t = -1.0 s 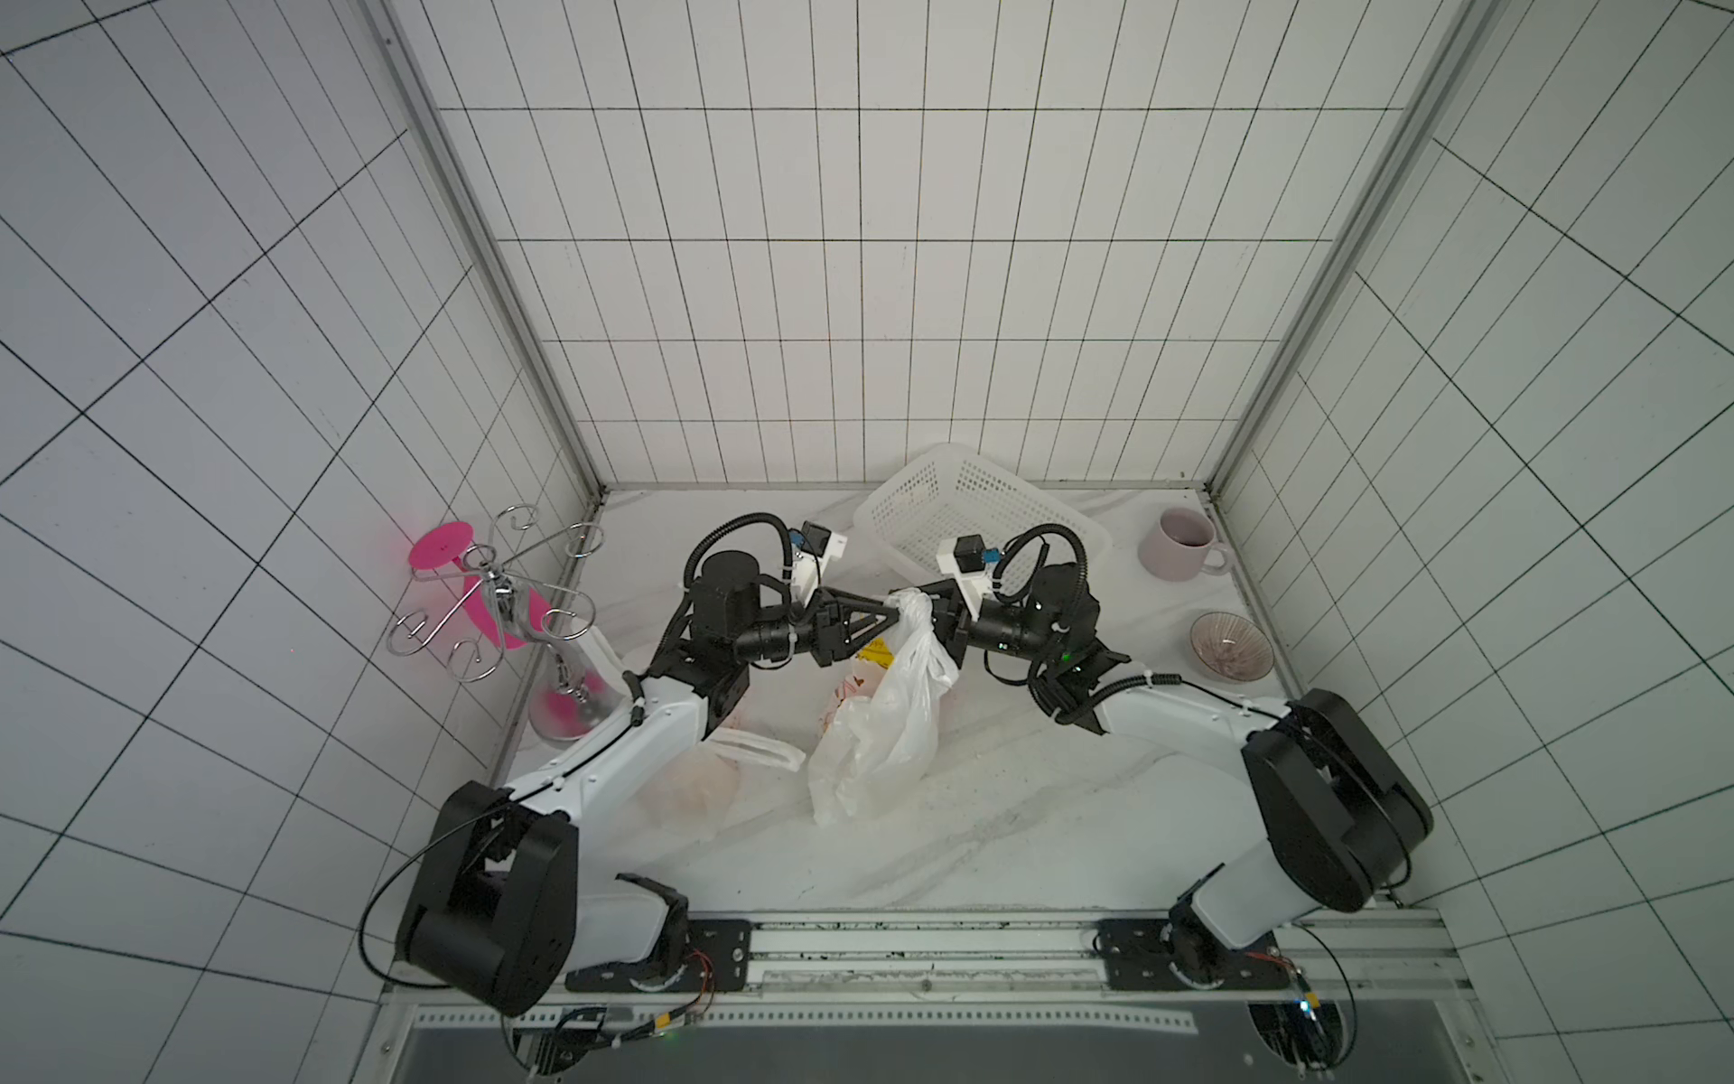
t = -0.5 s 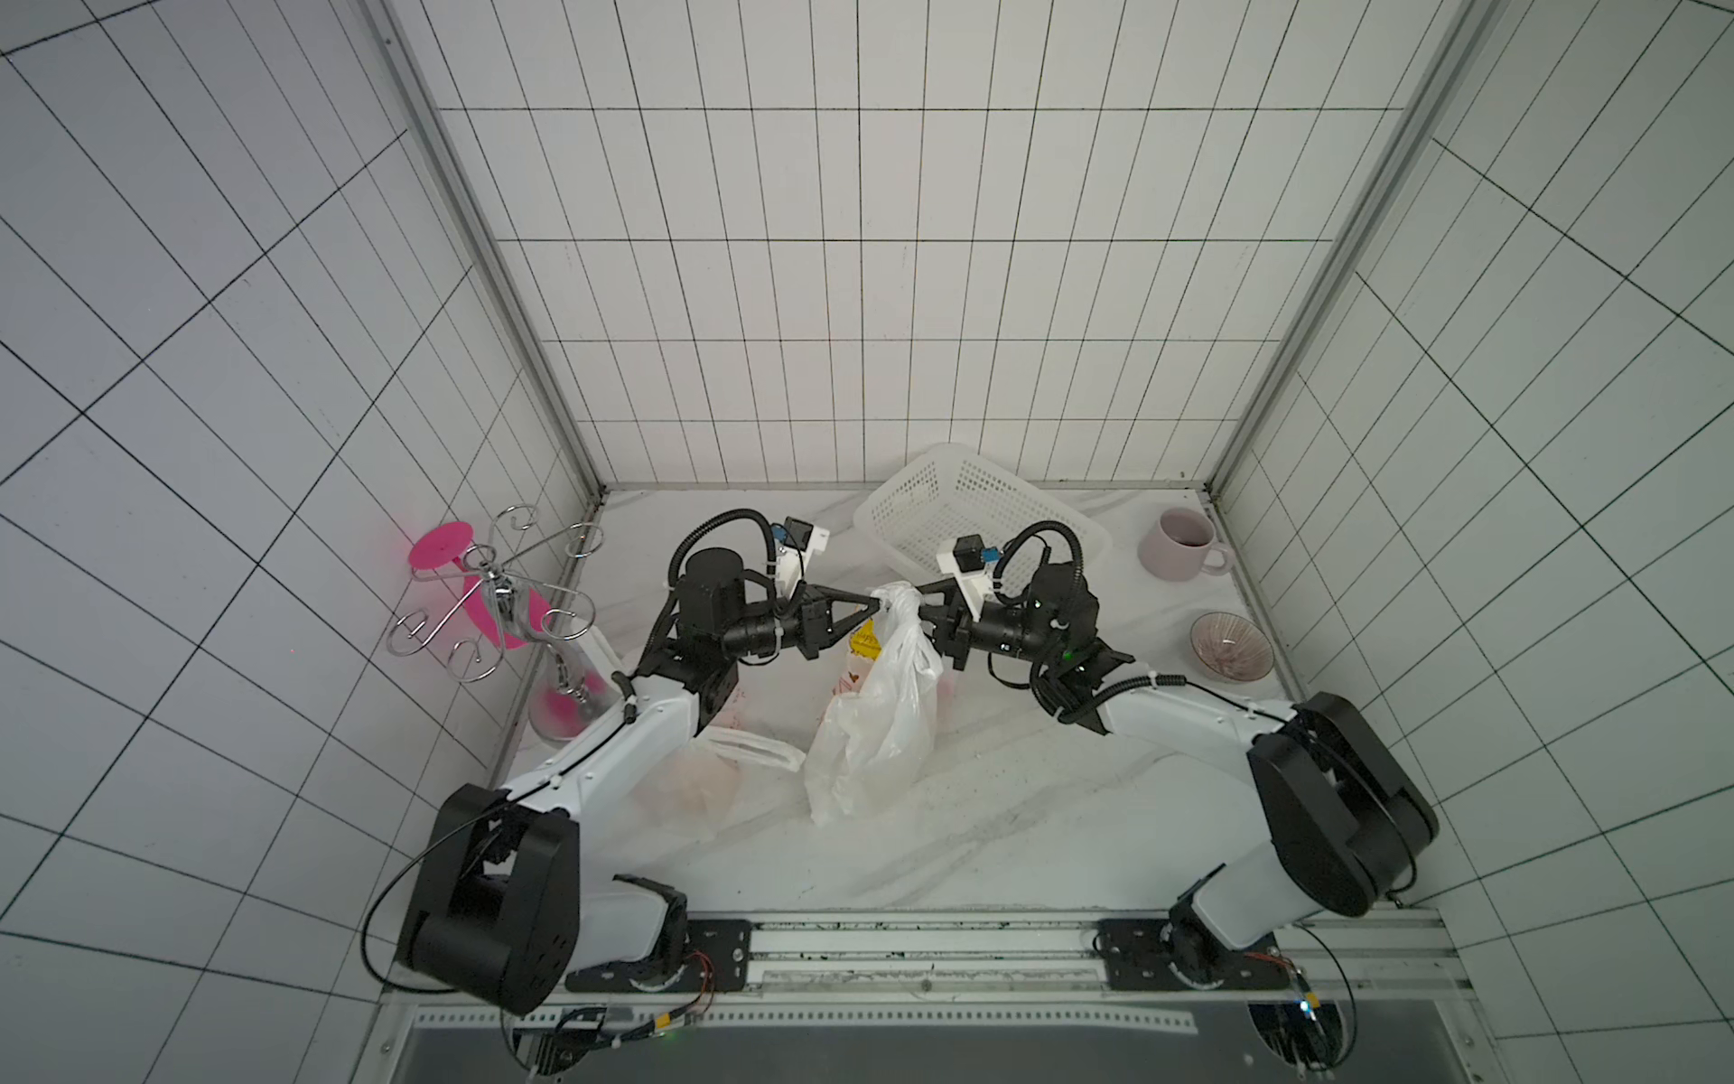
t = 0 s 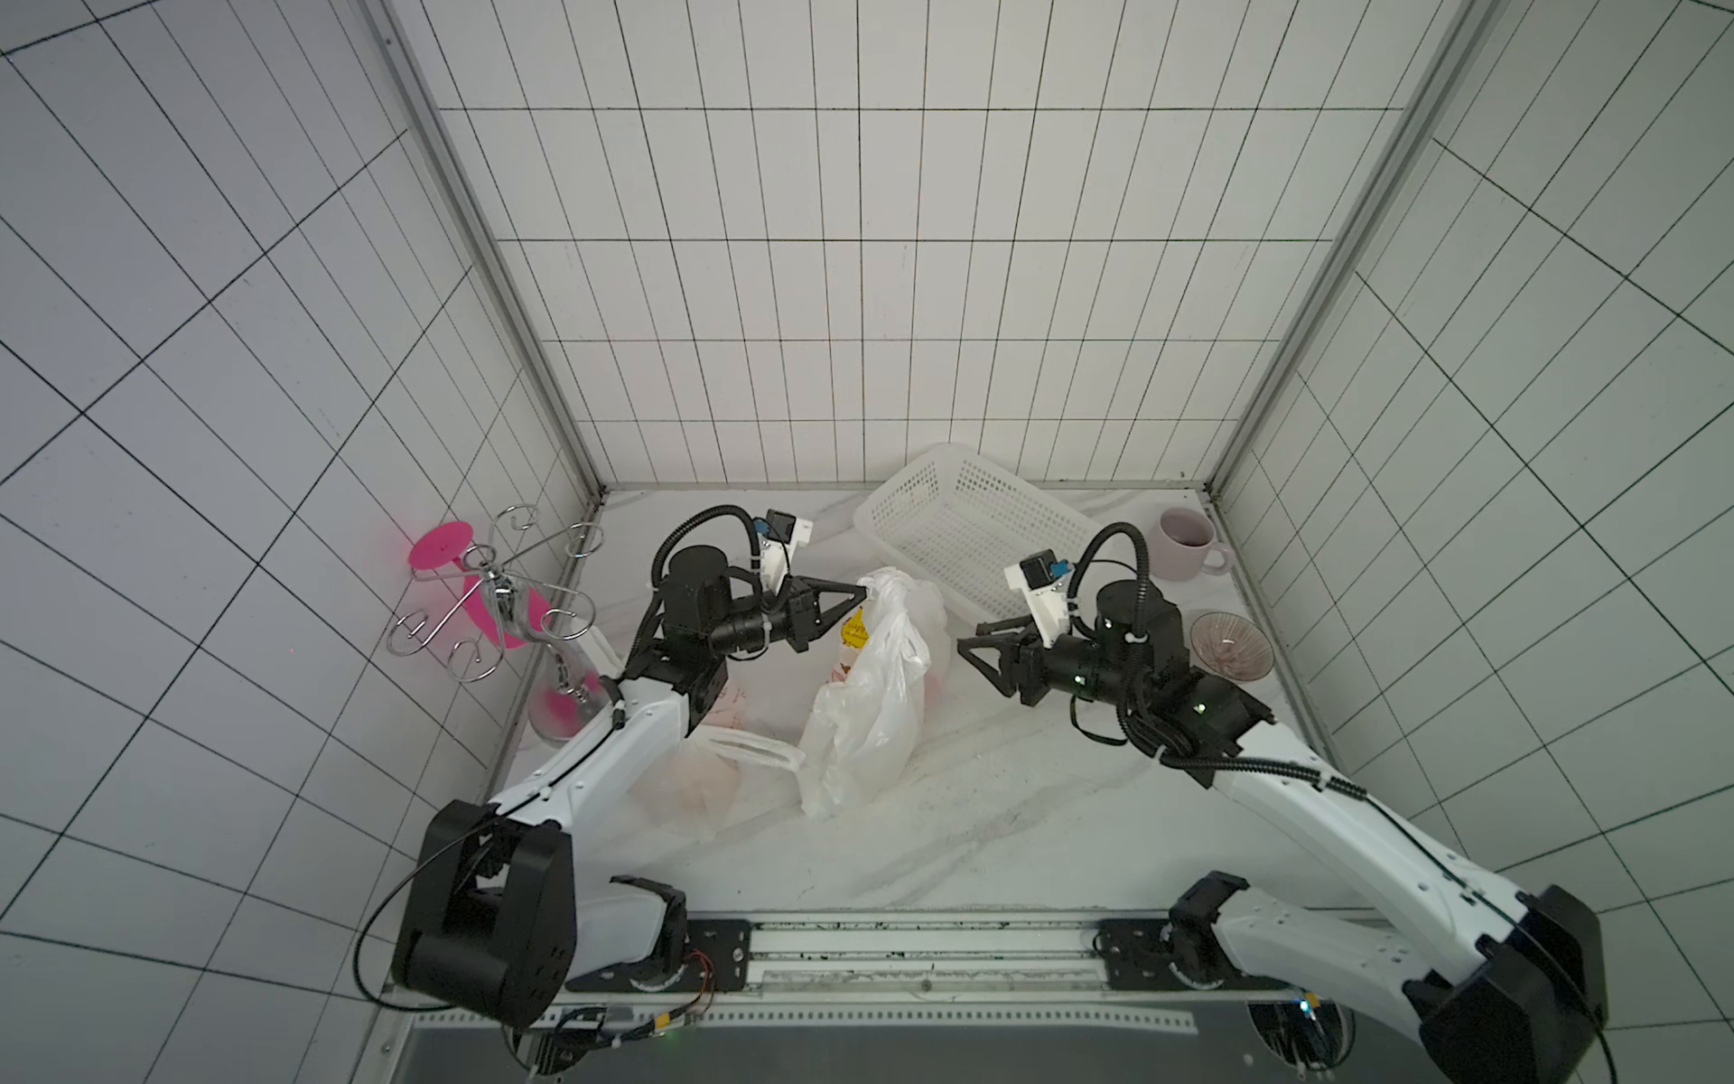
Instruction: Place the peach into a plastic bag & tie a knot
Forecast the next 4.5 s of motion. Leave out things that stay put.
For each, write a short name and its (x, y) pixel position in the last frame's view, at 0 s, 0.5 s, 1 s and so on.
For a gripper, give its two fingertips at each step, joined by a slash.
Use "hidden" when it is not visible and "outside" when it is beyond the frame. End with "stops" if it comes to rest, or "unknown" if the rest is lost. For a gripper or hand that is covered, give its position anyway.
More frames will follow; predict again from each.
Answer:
white plastic bag: (872, 699) (870, 704) (870, 705) (885, 699) (897, 696) stops
robot's left gripper: (863, 592)/(863, 592) (870, 599)/(870, 599) (870, 600)/(870, 600) (862, 597)/(862, 597) (787, 606)/(787, 606) (793, 594)/(796, 593) (704, 565)/(766, 556) (647, 601)/(715, 586) (656, 624)/(719, 614) (676, 616)/(740, 611)
robot's right gripper: (956, 647)/(974, 634) (923, 661)/(946, 650) (906, 664)/(924, 656) (921, 652)/(923, 652) (1057, 674)/(1058, 675) (1045, 663)/(1049, 664) (1052, 621)/(1095, 636) (1150, 606)/(1213, 624) (1123, 623)/(1190, 637) (1124, 628)/(1191, 642)

